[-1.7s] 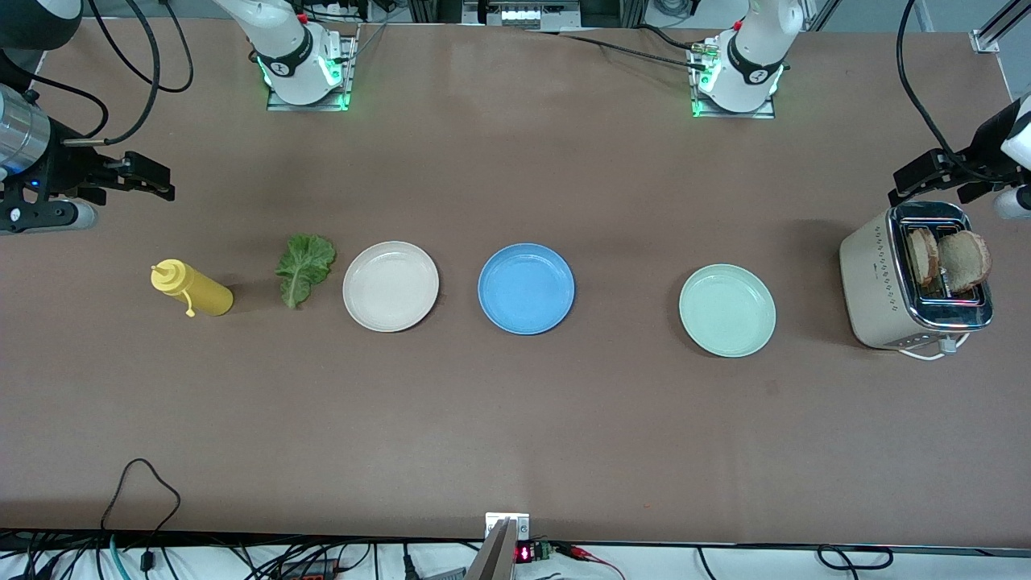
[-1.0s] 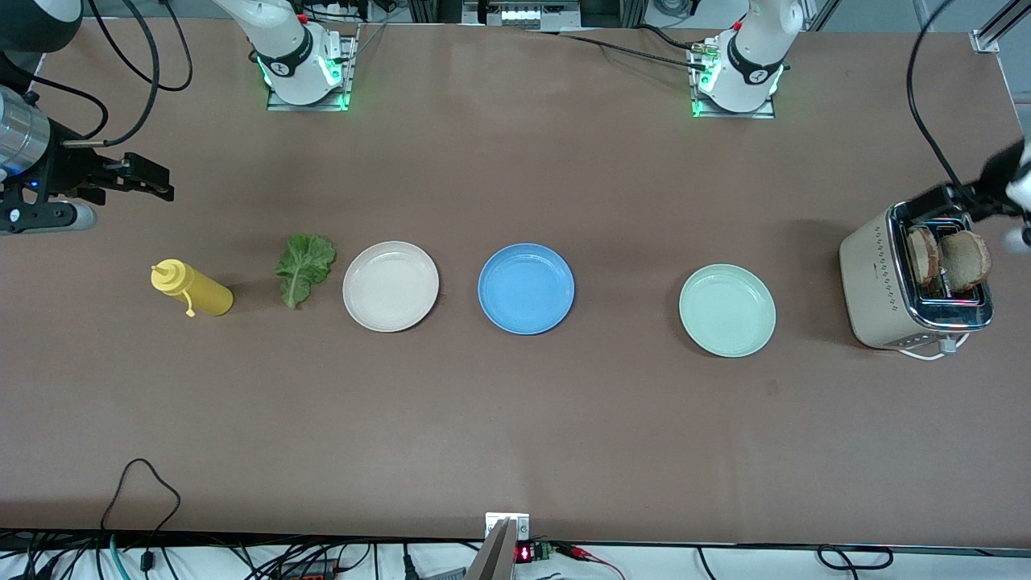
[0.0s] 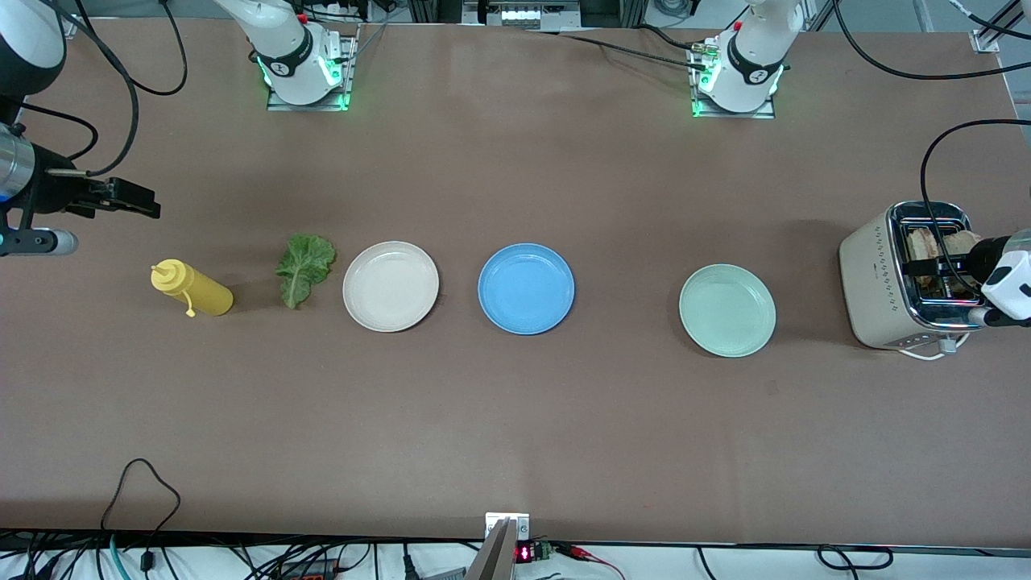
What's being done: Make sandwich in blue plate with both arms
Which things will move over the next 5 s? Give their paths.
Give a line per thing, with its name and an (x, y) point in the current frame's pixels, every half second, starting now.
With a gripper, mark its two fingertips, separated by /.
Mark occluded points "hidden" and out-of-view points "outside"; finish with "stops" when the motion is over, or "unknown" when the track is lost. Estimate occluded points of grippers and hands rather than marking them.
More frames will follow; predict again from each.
bread slice: (922, 258) (922, 257) (892, 255) (813, 253) (734, 251) (635, 258) (555, 266) (511, 271) (514, 275) (521, 282) (529, 291)
robot's left gripper: (905, 269)/(950, 266) (914, 260)/(923, 260) (934, 253)/(939, 253) (897, 235)/(902, 236) (768, 229)/(773, 230) (637, 220)/(642, 222) (547, 232)/(551, 234) (514, 263)/(517, 263) (511, 265)/(514, 265) (524, 281)/(533, 281) (548, 307)/(583, 308)
robot's right gripper: (95, 212)/(155, 212) (103, 224)/(162, 224) (119, 223)/(176, 223) (123, 223)/(179, 223) (125, 223)/(181, 223) (165, 261)/(216, 259) (239, 277)/(284, 277) (267, 282)/(308, 284) (279, 285)/(316, 287) (293, 290)/(302, 291) (274, 283)/(276, 283)

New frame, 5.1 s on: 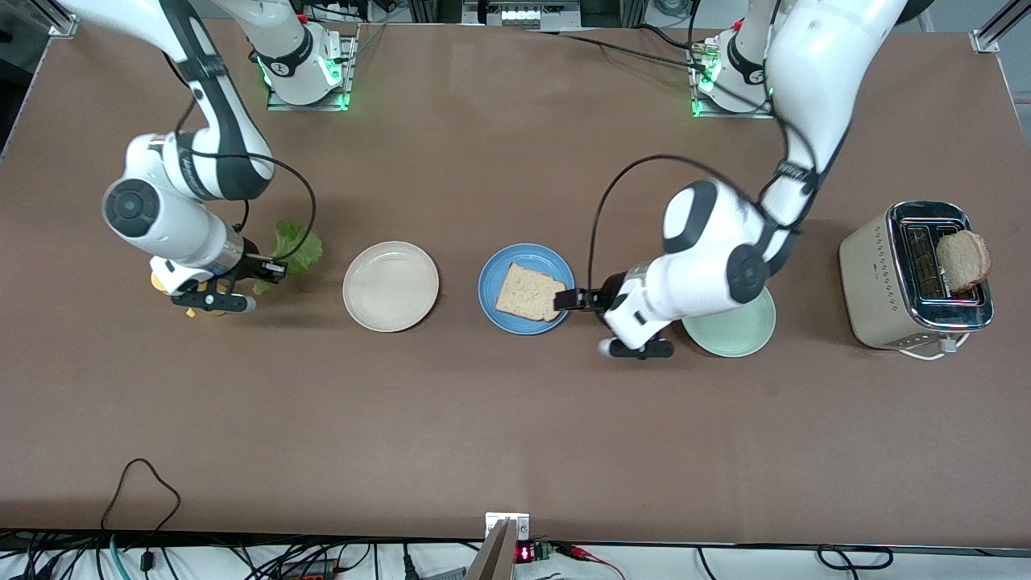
green lettuce leaf: (295, 250) (369, 240) (458, 267) (527, 289) stops
robot's left gripper: (556, 305)/(597, 307) (690, 317)/(742, 317) (864, 269)/(923, 269) (870, 231)/(932, 234) (872, 232)/(934, 234) (873, 234)/(935, 234) (864, 232)/(926, 234) (870, 215)/(932, 216) (860, 203)/(921, 204) (857, 208)/(917, 208) (853, 208)/(913, 209)
robot's right gripper: (271, 278)/(274, 279) (339, 262)/(340, 264) (440, 275)/(441, 277) (500, 292)/(501, 294) (499, 291)/(506, 310) (448, 281)/(469, 319) (349, 276)/(386, 306) (244, 254)/(289, 268) (136, 204)/(185, 199) (87, 217)/(133, 196) (78, 251)/(119, 219)

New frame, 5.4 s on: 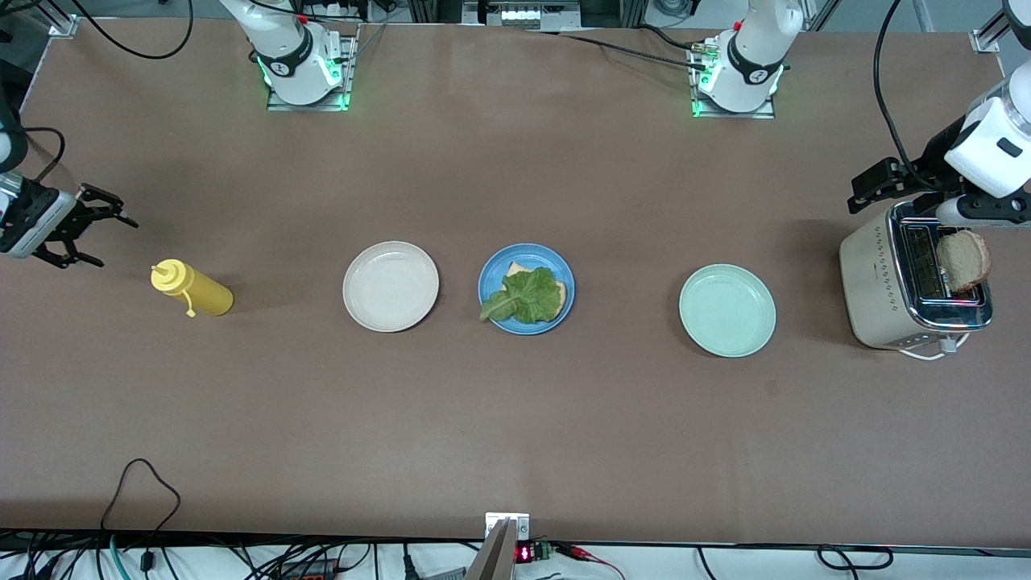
yellow mustard bottle: (193, 288) (193, 288) (193, 288) (193, 288) (193, 288) (195, 290) (198, 298) (204, 312) (241, 291) (294, 264) (366, 237)
robot's right gripper: (102, 262)/(134, 227) (137, 271)/(161, 234) (162, 279)/(185, 242) (169, 291)/(194, 253) (164, 303)/(192, 267) (180, 313)/(207, 276) (193, 314)/(211, 289) (202, 329)/(220, 304) (222, 312)/(240, 287) (282, 281)/(303, 258) (344, 246)/(364, 227)

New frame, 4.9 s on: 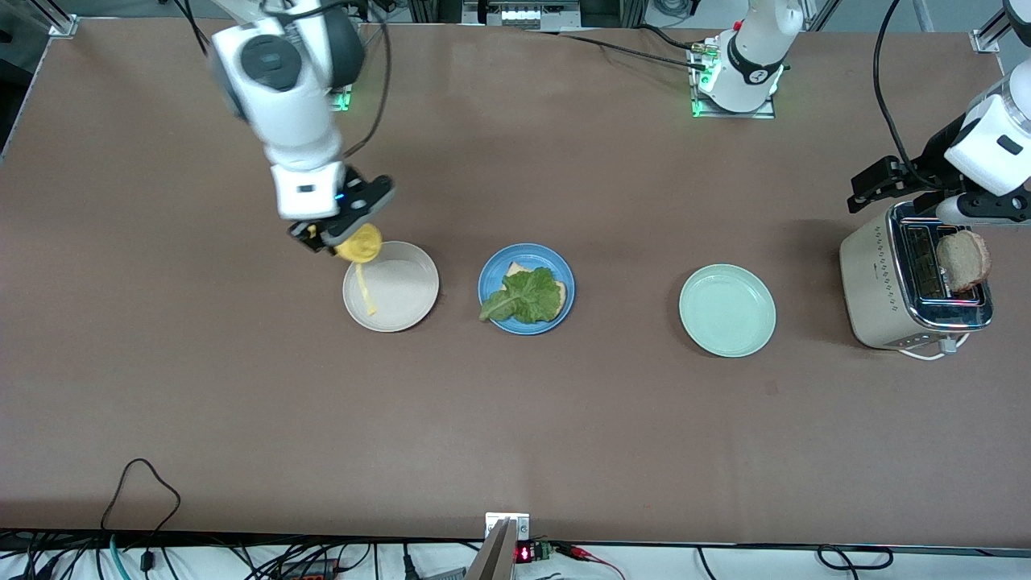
bread slice: (962, 261) (962, 261) (962, 261) (962, 261) (962, 261) (962, 261) (962, 261) (962, 261) (962, 261) (970, 257) (965, 240)
yellow mustard bottle: (356, 242) (400, 223) (441, 241) (378, 242) (310, 243) (242, 243) (207, 246) (208, 255) (218, 262) stops
robot's left gripper: (852, 207)/(913, 209) (851, 208)/(912, 209) (848, 211)/(908, 212) (847, 211)/(908, 212) (877, 225)/(937, 223) (970, 253)/(1026, 253) (973, 262)/(1024, 269) (970, 262)/(1015, 268) (954, 253)/(977, 256) (971, 255)/(978, 256) (1023, 214)/outside
robot's right gripper: (330, 253)/(351, 234) (390, 237)/(405, 219) (435, 255)/(445, 236) (431, 269)/(442, 251) (331, 271)/(347, 248) (227, 261)/(241, 234) (203, 263)/(211, 237) (217, 274)/(223, 250) (222, 277)/(227, 255) (200, 285)/(213, 245) (156, 288)/(174, 247)

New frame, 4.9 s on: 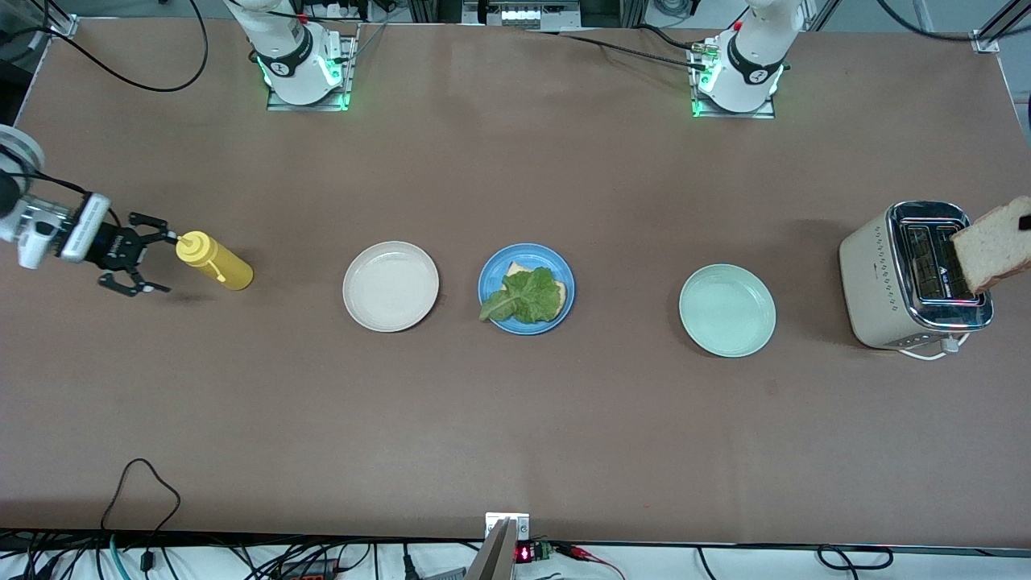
bread slice: (996, 245) (860, 224) (691, 245) (575, 267) (530, 273) (520, 281) (519, 288) (524, 295) stops
robot's left gripper: (1020, 226)/(1028, 227) (908, 201)/(915, 203) (692, 236)/(697, 238) (579, 257)/(583, 259) (531, 258)/(534, 260) (529, 271)/(532, 272) (533, 280)/(536, 280) (540, 292)/(555, 295) (572, 292)/(605, 304) (679, 301)/(722, 316) (817, 313)/(877, 318)
robot's right gripper: (170, 289)/(187, 248) (90, 282)/(117, 238) (48, 268)/(92, 224) (98, 231)/(158, 203) (94, 217)/(160, 203) (89, 219)/(155, 207) (84, 216)/(151, 209) (83, 215)/(150, 208) (87, 209)/(153, 202) stops

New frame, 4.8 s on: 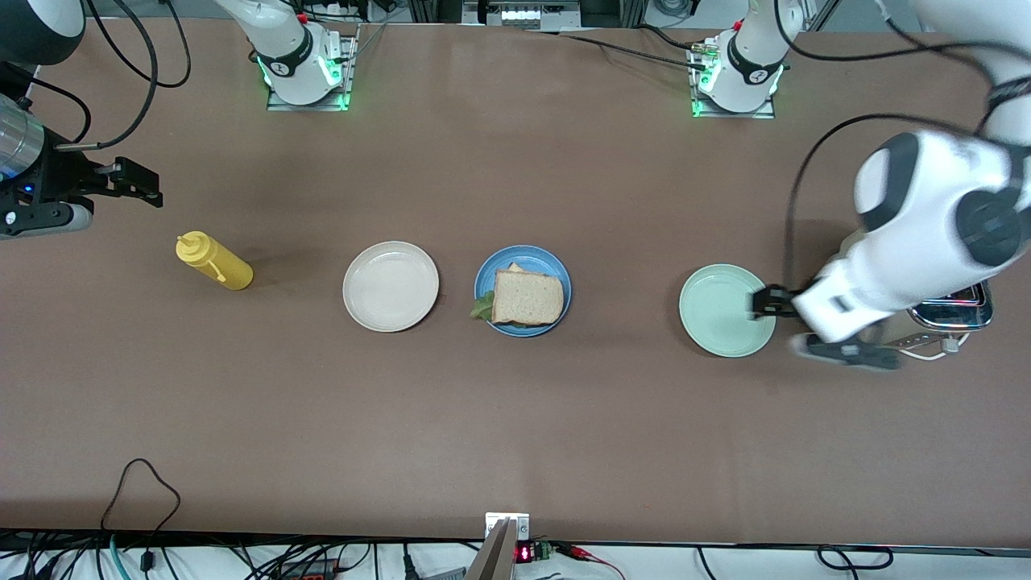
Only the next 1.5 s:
robot's left gripper: (747, 314)/(800, 325) (879, 247)/(946, 247) (867, 199)/(931, 196) (863, 181)/(928, 180)

